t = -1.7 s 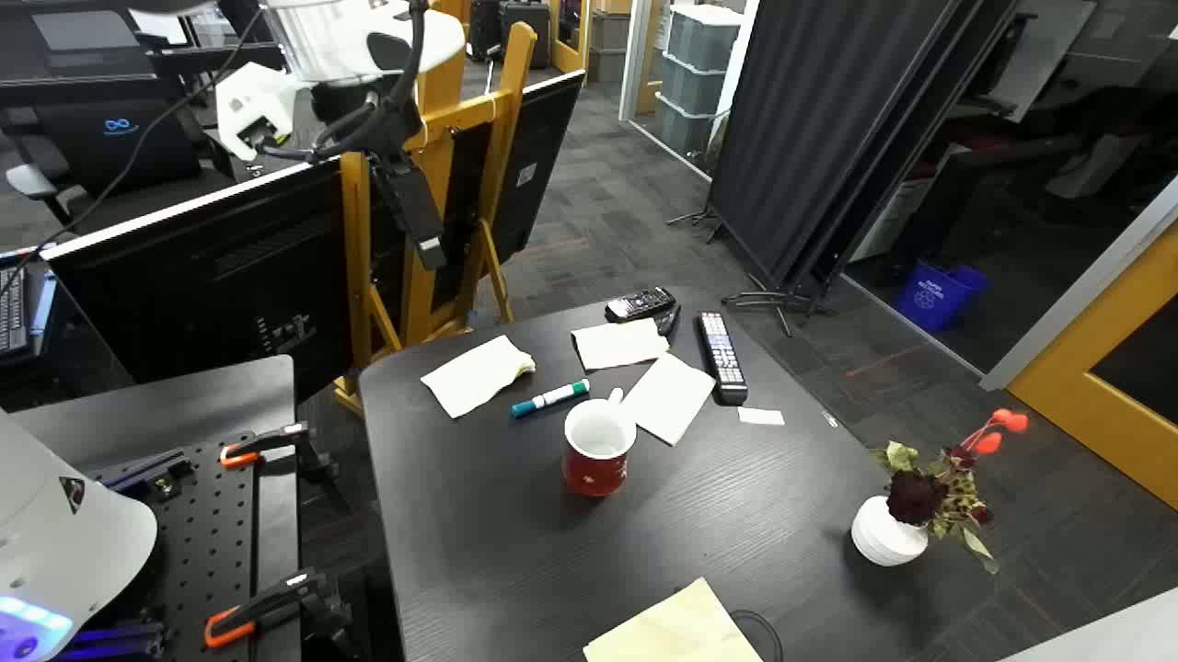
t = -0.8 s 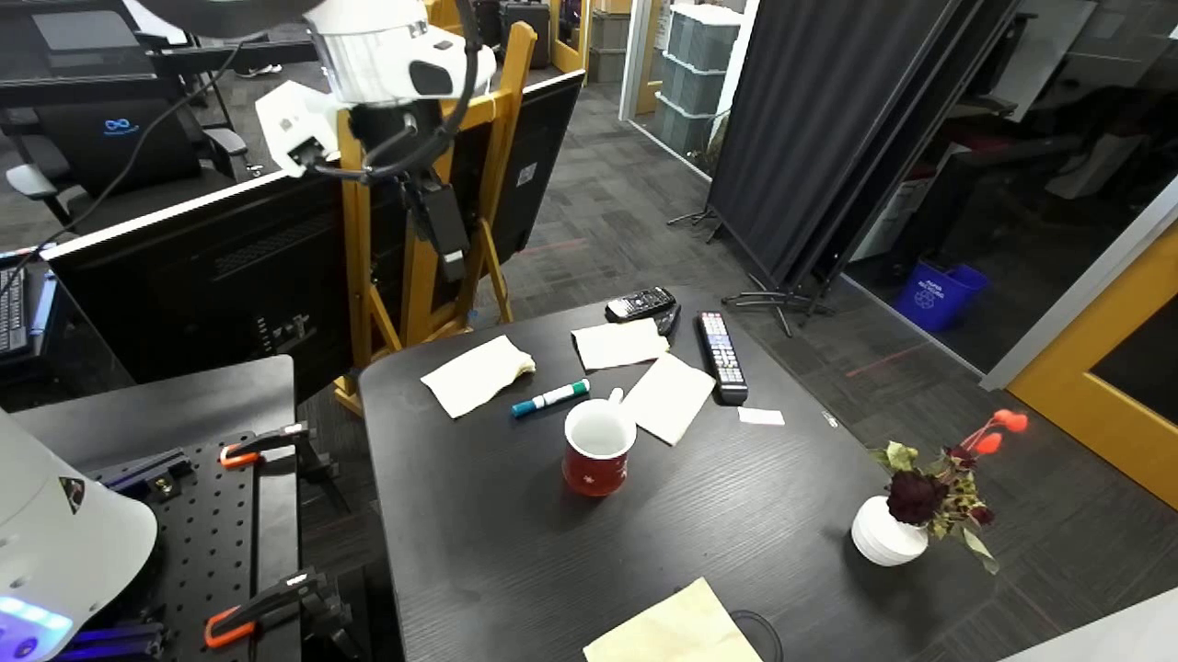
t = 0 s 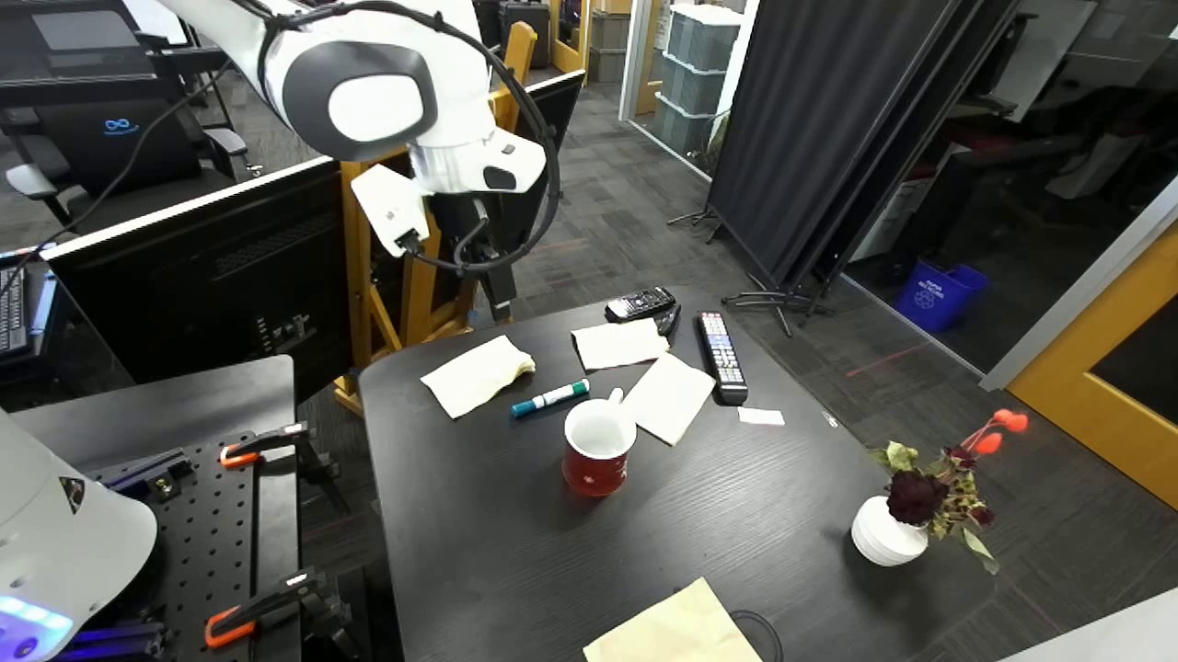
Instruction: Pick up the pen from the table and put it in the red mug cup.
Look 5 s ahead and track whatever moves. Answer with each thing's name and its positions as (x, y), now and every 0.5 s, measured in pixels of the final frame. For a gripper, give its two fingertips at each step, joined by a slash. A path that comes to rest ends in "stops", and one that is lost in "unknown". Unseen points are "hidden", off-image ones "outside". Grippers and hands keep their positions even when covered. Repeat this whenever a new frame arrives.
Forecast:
green and white marker pen: (550, 397) (550, 397) (550, 397) (550, 397) (550, 397) (550, 397) (549, 395) (549, 387) (550, 354) (548, 320) (544, 305)
gripper: (504, 314)/(477, 279) (517, 340)/(495, 305) (542, 363)/(522, 327) (556, 380)/(535, 343) (564, 394)/(542, 356) (568, 403)/(546, 365) (565, 401)/(552, 380) (561, 393)/(557, 385) (569, 360)/(564, 352) (559, 307)/(555, 299) (551, 293)/(547, 285)

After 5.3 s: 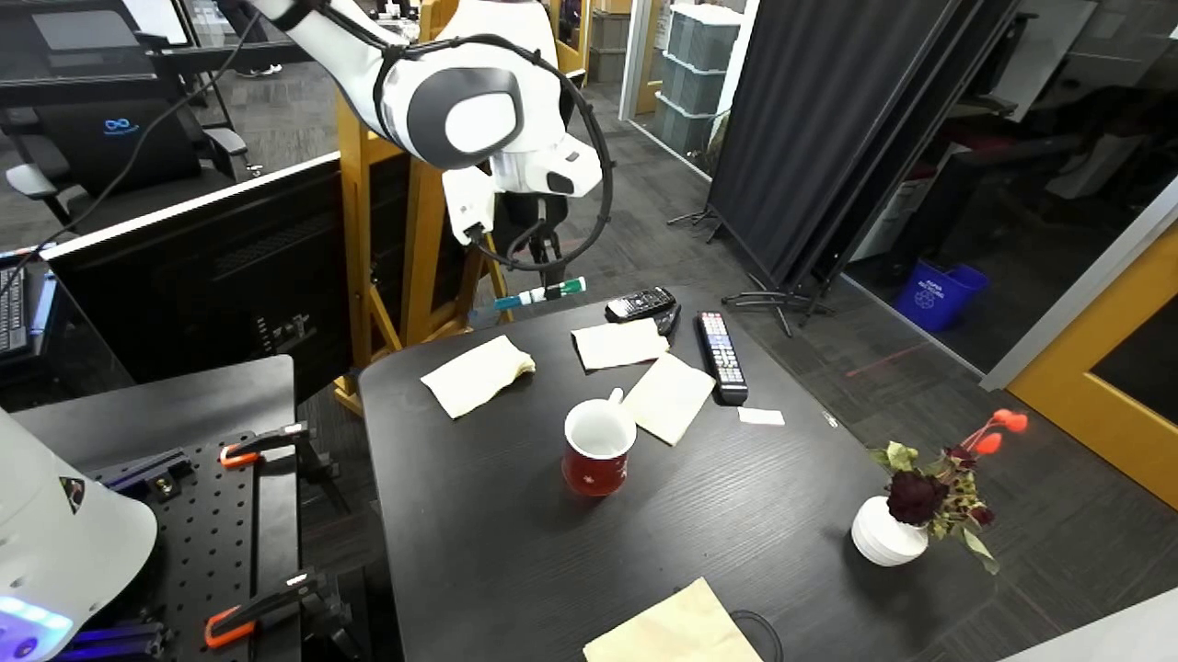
green and white marker pen: (541, 294) (577, 305) (613, 305) (602, 311) (591, 316) (594, 325) (617, 342) (624, 364) (624, 384) (622, 397) (615, 408)
gripper: (554, 295)/(551, 287) (591, 307)/(591, 299) (621, 306)/(625, 298) (601, 309)/(609, 304) (588, 314)/(598, 309) (592, 324)/(604, 320) (614, 343)/(625, 338) (622, 364)/(633, 360) (622, 382)/(633, 378) (621, 396)/(632, 392) (612, 405)/(625, 400)

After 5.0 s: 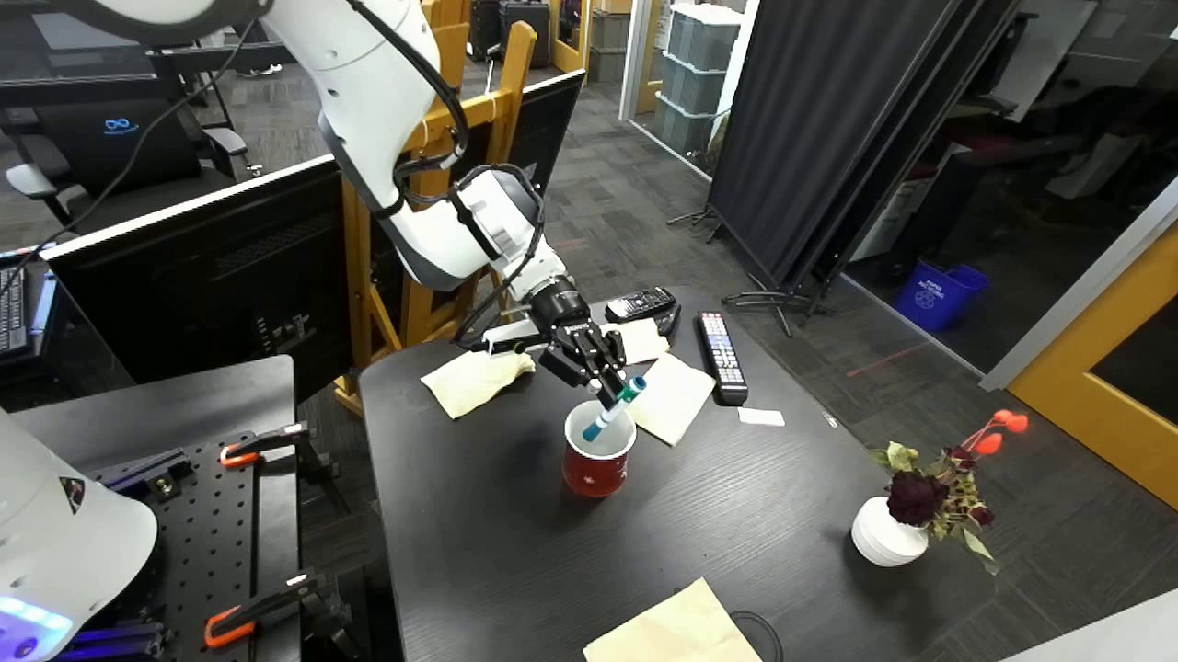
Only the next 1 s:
green and white marker pen: (615, 408) (611, 441) (611, 441)
gripper: (612, 405)/(625, 400) (595, 405)/(635, 390) (586, 385)/(641, 365)

